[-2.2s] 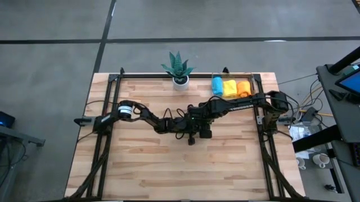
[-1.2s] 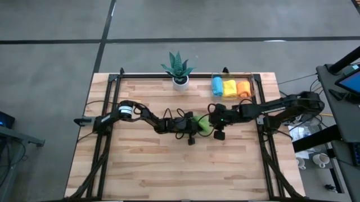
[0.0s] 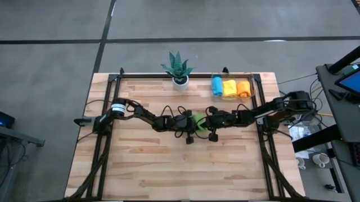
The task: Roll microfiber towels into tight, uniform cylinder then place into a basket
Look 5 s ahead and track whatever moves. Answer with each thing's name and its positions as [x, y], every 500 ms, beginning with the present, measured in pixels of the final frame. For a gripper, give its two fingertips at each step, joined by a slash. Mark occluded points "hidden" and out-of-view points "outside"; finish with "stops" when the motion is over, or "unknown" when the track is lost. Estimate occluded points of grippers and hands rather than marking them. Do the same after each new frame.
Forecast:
robot's left gripper: [202, 128]/[202, 128] [200, 125]/[200, 129] [195, 123]/[196, 130] [196, 127]/[196, 134] [195, 132]/[195, 139] [194, 125]/[195, 130] [195, 122]/[195, 122] [198, 124]/[198, 124] [197, 124]/[197, 124] stops
robot's right gripper: [200, 126]/[200, 126] [198, 125]/[198, 125] [197, 124]/[197, 124] [196, 124]/[196, 124] [196, 124]/[196, 124] [195, 124]/[195, 124] [195, 124]/[195, 124] [196, 122]/[196, 122] [205, 117]/[205, 117] [200, 120]/[200, 119] [199, 119]/[199, 119]

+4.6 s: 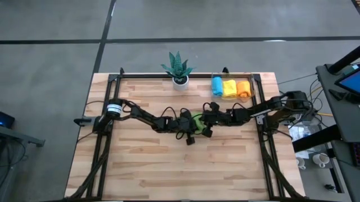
green microfiber towel: [195, 122] [193, 122] [193, 122] [193, 122] [192, 122] [189, 122] [189, 122] stops
robot's left gripper: [200, 128]/[200, 128] [197, 127]/[197, 127] [196, 126]/[196, 126] [194, 119]/[194, 119] [194, 120]/[194, 120] [192, 119]/[192, 119] [190, 113]/[190, 113] [187, 107]/[187, 107] [191, 123]/[191, 123] [192, 119]/[192, 119] [186, 112]/[186, 112]
robot's right gripper: [200, 119]/[200, 119] [199, 119]/[199, 119] [199, 119]/[199, 119] [198, 121]/[198, 121] [194, 121]/[194, 121] [191, 124]/[191, 123] [191, 124]/[191, 124] [189, 125]/[189, 125] stops

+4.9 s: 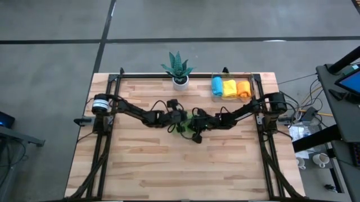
robot's right gripper: [188, 126]/[188, 126] [188, 125]/[188, 125] [188, 125]/[188, 125] [187, 124]/[187, 124] [187, 124]/[187, 124] [187, 124]/[187, 124] [189, 119]/[189, 119] [204, 117]/[208, 113] [208, 120]/[213, 116] [209, 120]/[214, 118] [201, 120]/[206, 119]

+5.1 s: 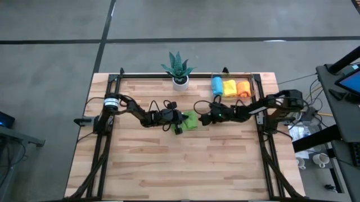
green microfiber towel: [185, 121] [185, 121] [185, 121] [185, 121] [184, 121] [184, 121] [185, 121] [188, 122] [192, 123] [197, 123] [199, 123]
robot's left gripper: [188, 117]/[188, 117] [187, 117]/[187, 117] [187, 117]/[187, 117] [187, 117]/[187, 117] [187, 117]/[187, 117] [187, 117]/[187, 117] [188, 117]/[188, 117] [188, 113]/[188, 113] [188, 115]/[188, 115] [202, 123]/[202, 123] [202, 123]/[202, 123]
robot's right gripper: [199, 120]/[203, 119] [194, 122]/[198, 121] [196, 121]/[200, 120] [191, 119]/[195, 119] [191, 119]/[195, 118] [191, 121]/[196, 120] [195, 121]/[197, 120] [202, 121]/[202, 121] [221, 119]/[221, 119] [222, 120]/[222, 120] [213, 121]/[213, 121]

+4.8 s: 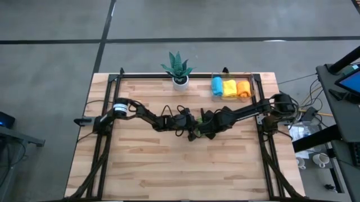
robot's right gripper: [217, 121]/[217, 121] [210, 123]/[210, 123] [207, 125]/[208, 125] [200, 124]/[200, 124] [197, 127]/[197, 127] [194, 131]/[197, 126] [196, 131]/[198, 126] [222, 121]/[225, 117] [214, 123]/[214, 123] [207, 124]/[207, 124] [206, 123]/[206, 123]

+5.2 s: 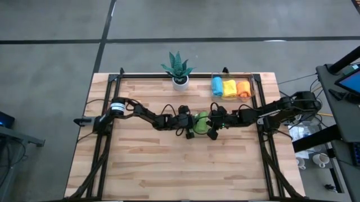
robot's left gripper: [198, 121]/[198, 121] [198, 119]/[198, 119] [195, 117]/[195, 117] [196, 125]/[196, 125] [198, 126]/[198, 126] [199, 127]/[199, 127] [199, 126]/[199, 126] [199, 126]/[199, 126] [194, 125]/[194, 125] [183, 121]/[183, 121] [183, 119]/[183, 119]
robot's right gripper: [205, 123]/[206, 123] [205, 123]/[205, 123] [205, 123]/[205, 123] [205, 123]/[205, 123] [204, 123]/[204, 123] [201, 125]/[201, 125] [198, 125]/[198, 125] stops

